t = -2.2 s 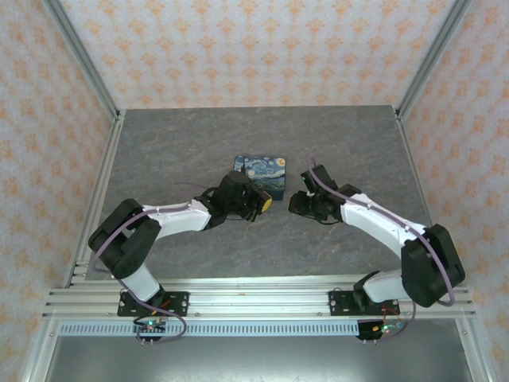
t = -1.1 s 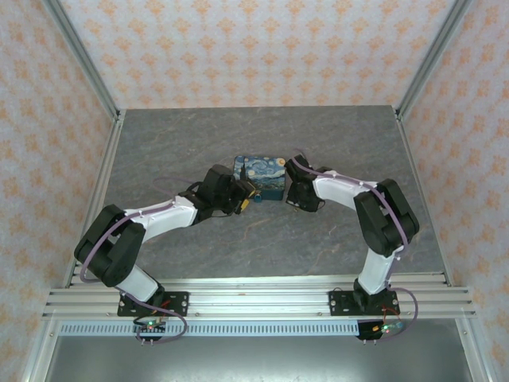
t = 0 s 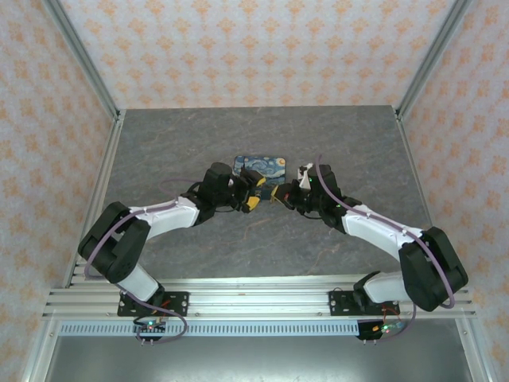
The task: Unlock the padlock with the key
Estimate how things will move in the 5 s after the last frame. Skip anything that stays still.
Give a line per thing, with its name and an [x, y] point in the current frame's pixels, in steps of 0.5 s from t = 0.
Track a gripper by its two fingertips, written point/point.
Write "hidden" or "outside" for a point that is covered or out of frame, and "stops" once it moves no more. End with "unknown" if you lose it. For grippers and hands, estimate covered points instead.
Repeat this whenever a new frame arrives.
small silver key: [270, 186] [272, 192] [274, 196] [275, 197] [277, 197] [278, 197] [279, 197] [280, 194] [281, 190] stops
robot's left gripper: [258, 198]/[264, 180] [265, 197]/[268, 186] [275, 200]/[277, 185] [271, 197]/[272, 187] [274, 200]/[276, 191] [277, 196]/[277, 195] [277, 195]/[277, 195] [278, 188]/[278, 187] stops
robot's right gripper: [273, 193]/[273, 193] [275, 193]/[275, 193] [275, 191]/[275, 191] [280, 191]/[280, 191] [280, 190]/[280, 190] [281, 190]/[281, 190] [293, 179]/[298, 188] [296, 185]/[298, 195] [286, 182]/[288, 189] [284, 178]/[285, 183] [282, 178]/[283, 183]

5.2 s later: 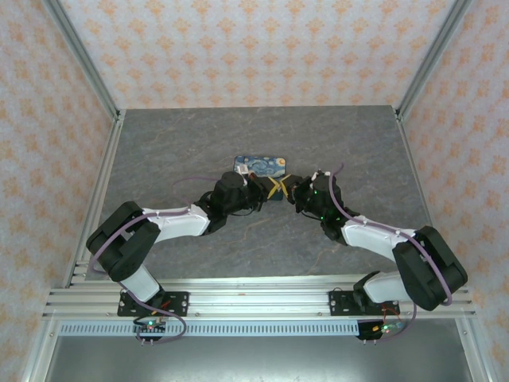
small silver key: [280, 186] [280, 183] [265, 179] [266, 179] [268, 178] [269, 180] [270, 183] stops
robot's left gripper: [277, 184]/[277, 184] [274, 187]/[276, 181] [255, 184]/[261, 176] [266, 191]/[270, 176] [272, 192]/[272, 174] [273, 186]/[271, 172] [270, 186]/[269, 177] [270, 184]/[269, 179] stops
robot's right gripper: [282, 180]/[282, 182] [282, 178]/[282, 178] [287, 177]/[287, 177] [282, 177]/[282, 177] [274, 172]/[274, 172] [271, 173]/[271, 173] [272, 177]/[272, 177] [273, 177]/[273, 177] [274, 178]/[274, 178] [275, 178]/[275, 178] [271, 176]/[271, 176]

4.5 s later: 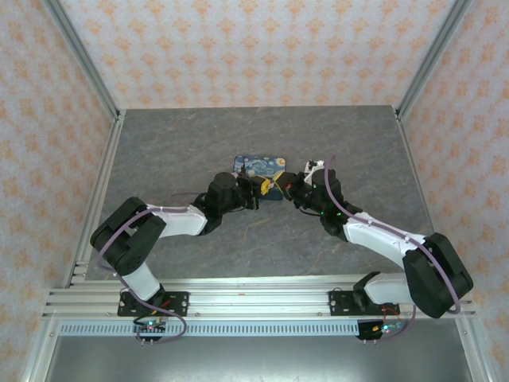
small silver key: [271, 185] [269, 185] [267, 178] [269, 168] [271, 164] [272, 164] [273, 165] hidden hidden [267, 177] [265, 182]
robot's left gripper: [269, 182]/[269, 182] [270, 180]/[270, 180] [269, 177]/[269, 177] [271, 150]/[271, 150] [273, 154]/[273, 154] [274, 155]/[274, 155] [274, 158]/[274, 158] [274, 160]/[274, 160] [274, 160]/[274, 160] [259, 171]/[267, 157] [262, 176]/[267, 164]
robot's right gripper: [275, 178]/[275, 178] [271, 176]/[271, 176] [279, 179]/[284, 186] [287, 176]/[289, 182] [275, 168]/[277, 171] [273, 168]/[275, 172] [279, 164]/[280, 168] [272, 168]/[274, 172] [271, 169]/[271, 169] [274, 171]/[274, 171] [269, 177]/[269, 177]

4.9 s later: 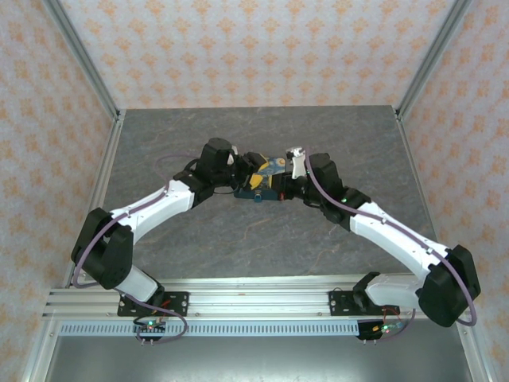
small silver key: [265, 181] [263, 184] [262, 184] [262, 185] [259, 169] [257, 153] [256, 147] [256, 148] [259, 153] [263, 158] [265, 162]
robot's left gripper: [262, 177]/[267, 164] [264, 174]/[266, 169] [267, 175]/[267, 174] [266, 173]/[266, 173] [264, 152]/[264, 152] [253, 137]/[253, 137] [251, 133]/[251, 133] [254, 136]/[254, 136] [259, 143]/[260, 143] [256, 154]/[259, 144] [264, 159]/[265, 152]
robot's right gripper: [271, 178]/[271, 178] [267, 179]/[267, 179] [267, 179]/[267, 179] [268, 175]/[288, 172] [294, 155]/[311, 167] [267, 147]/[266, 162] [265, 140]/[261, 153] [259, 143]/[257, 147] [264, 152]/[264, 152] [275, 159]/[275, 159] [269, 165]/[269, 165]

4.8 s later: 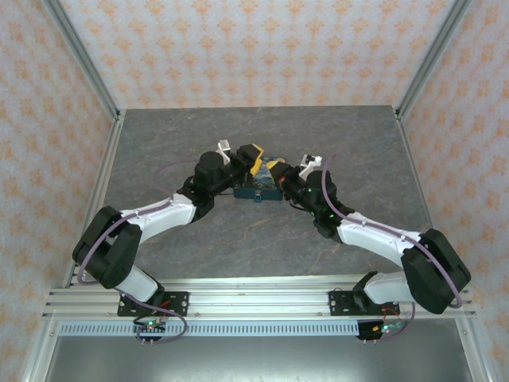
robot's left gripper: [261, 160]/[262, 150] [265, 162]/[265, 157] [266, 163]/[267, 161] [265, 163]/[265, 163] [270, 157]/[270, 157] stops
robot's right gripper: [269, 165]/[269, 165] [269, 166]/[269, 166] [269, 166]/[269, 166] [288, 167]/[292, 178] [288, 169]/[292, 176] [278, 161]/[280, 168] [277, 159]/[279, 164] stops

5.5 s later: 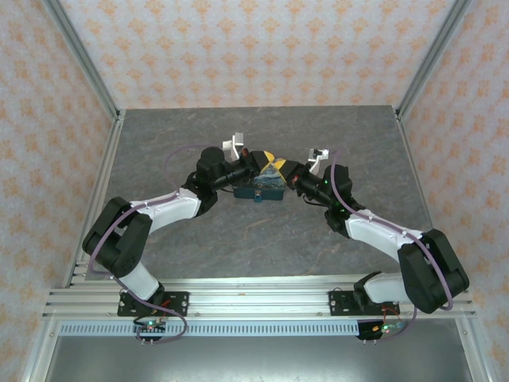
Starry Night tin box: [259, 177] [259, 177] [259, 177] [259, 177] [260, 176] [263, 173] [265, 170] [268, 168] stops
robot's left gripper: [273, 157]/[273, 157] [273, 160]/[273, 160] [239, 174]/[252, 163] [238, 205]/[251, 204] [248, 203]/[258, 204] [252, 195]/[261, 196] [260, 190]/[268, 192] [261, 188]/[272, 190] [269, 189]/[278, 190] [272, 189]/[280, 188] [271, 186]/[279, 183]

